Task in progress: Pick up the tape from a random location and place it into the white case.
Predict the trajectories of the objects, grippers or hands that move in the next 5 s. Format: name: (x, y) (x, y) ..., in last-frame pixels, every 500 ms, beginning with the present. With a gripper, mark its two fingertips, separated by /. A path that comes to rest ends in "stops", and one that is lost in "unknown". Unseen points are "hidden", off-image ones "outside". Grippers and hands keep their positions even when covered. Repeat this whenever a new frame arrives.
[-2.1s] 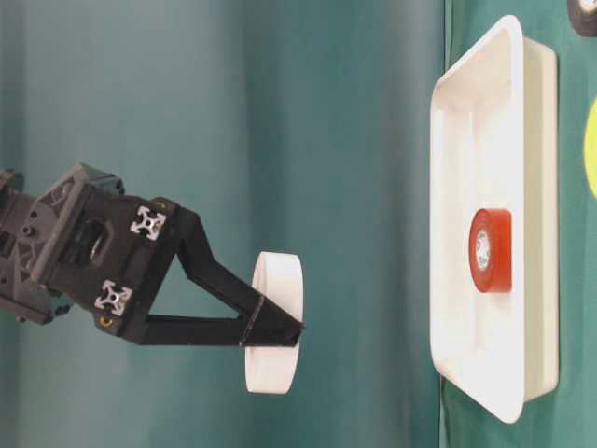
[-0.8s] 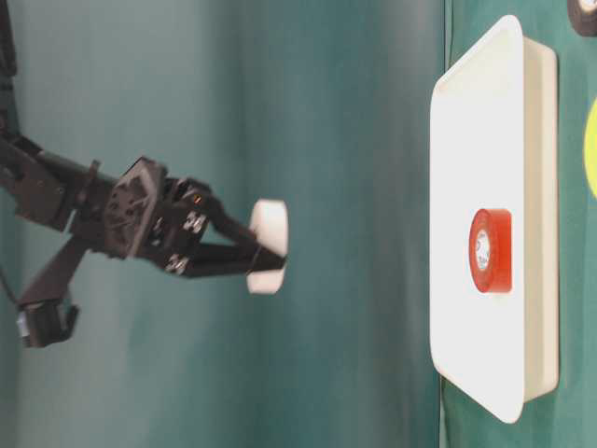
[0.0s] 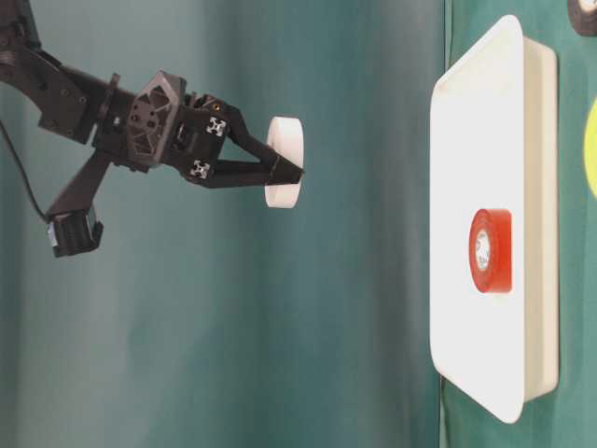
white tape roll: (285, 162) (356, 160) (436, 152) (483, 147) stops
right gripper: (303, 174)/(298, 161) (377, 172)/(370, 159) (458, 163)/(449, 152) (506, 163)/(490, 150) (495, 170)/(474, 155) (437, 172)/(421, 157) (343, 170)/(328, 154) (271, 176)/(261, 162) (249, 184)/(252, 177) (183, 125)/(189, 117) outside

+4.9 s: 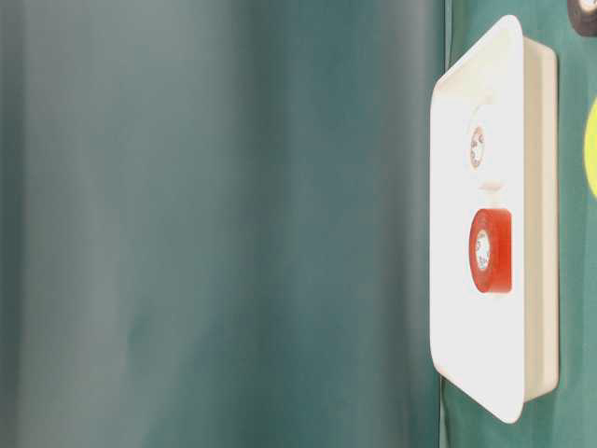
left gripper: outside outside outside outside (41, 386)/(77, 356) (24, 163)/(67, 162) (31, 43)/(74, 69) (115, 47)/(145, 75) (187, 83)/(187, 73) (252, 91)/(242, 87) (382, 93)/(366, 106)

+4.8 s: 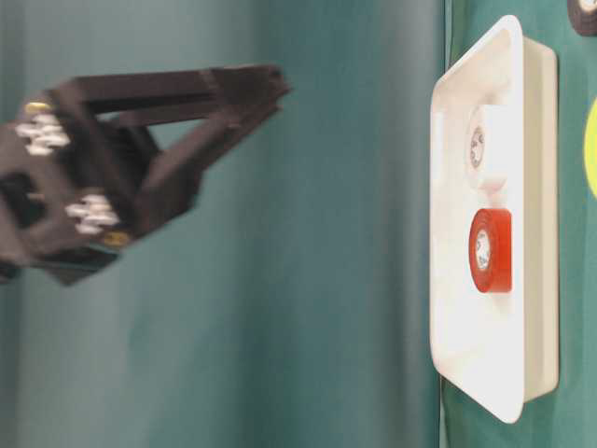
yellow tape roll: (595, 147) (595, 147) (595, 147) (595, 147) (595, 149) (595, 150) (595, 151) (474, 139) (349, 126) (224, 113) (164, 120)
left gripper: (286, 86)/(279, 101) (509, 102)/(481, 112) (595, 140)/(588, 148) (595, 149)/(595, 154) (595, 152)/(595, 156) (595, 155)/(595, 157) (595, 159)/(595, 159) (480, 141)/(481, 144) (360, 122)/(361, 128) (240, 103)/(242, 113) (175, 113)/(186, 119)

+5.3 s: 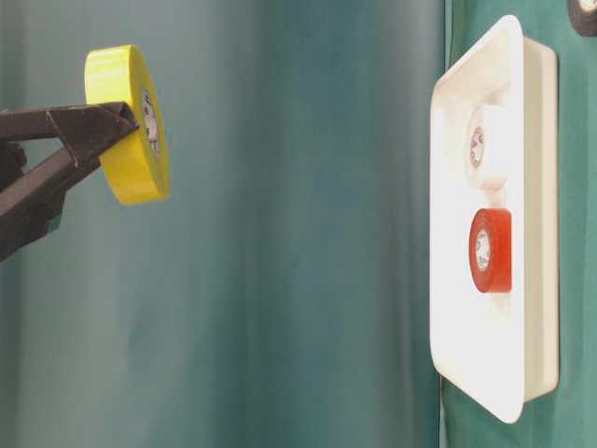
yellow tape roll: (128, 125) (131, 126) (168, 184) (187, 229) (203, 279) (205, 289) (258, 298) (379, 314) (460, 322) (485, 326) (496, 326)
left gripper: (136, 119)/(153, 123) (140, 120)/(156, 125) (176, 173)/(183, 183) (197, 217)/(200, 228) (214, 271)/(216, 279) (217, 281)/(219, 288) (272, 290)/(272, 297) (402, 307)/(395, 314) (488, 314)/(475, 320) (512, 319)/(498, 321) (519, 322)/(503, 317)

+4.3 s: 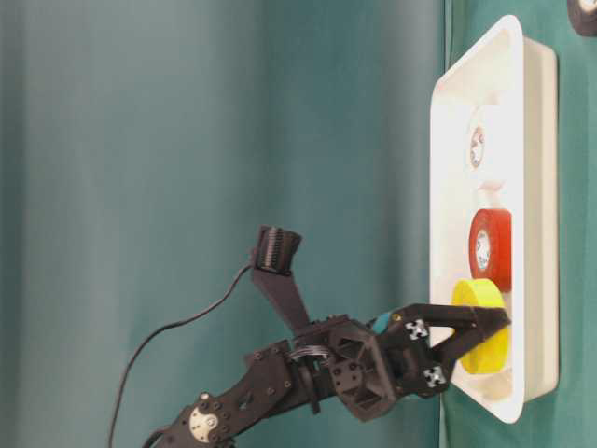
yellow tape roll: (480, 327) (492, 326) (503, 325) (510, 325) stops
left gripper: (509, 318)/(496, 323) (516, 321)/(501, 319) (523, 323)/(506, 315) (498, 324)/(481, 314) (415, 321)/(402, 315) (336, 313)/(326, 304) (256, 305)/(249, 293) (206, 316)/(207, 300) (171, 344)/(181, 324) (115, 398)/(133, 374) (85, 442)/(112, 407)

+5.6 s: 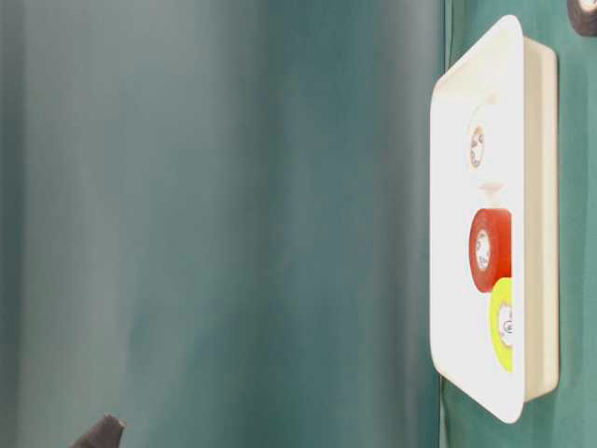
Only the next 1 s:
left gripper: (97, 446)/(121, 421) (105, 446)/(129, 430) (125, 446)/(148, 434)

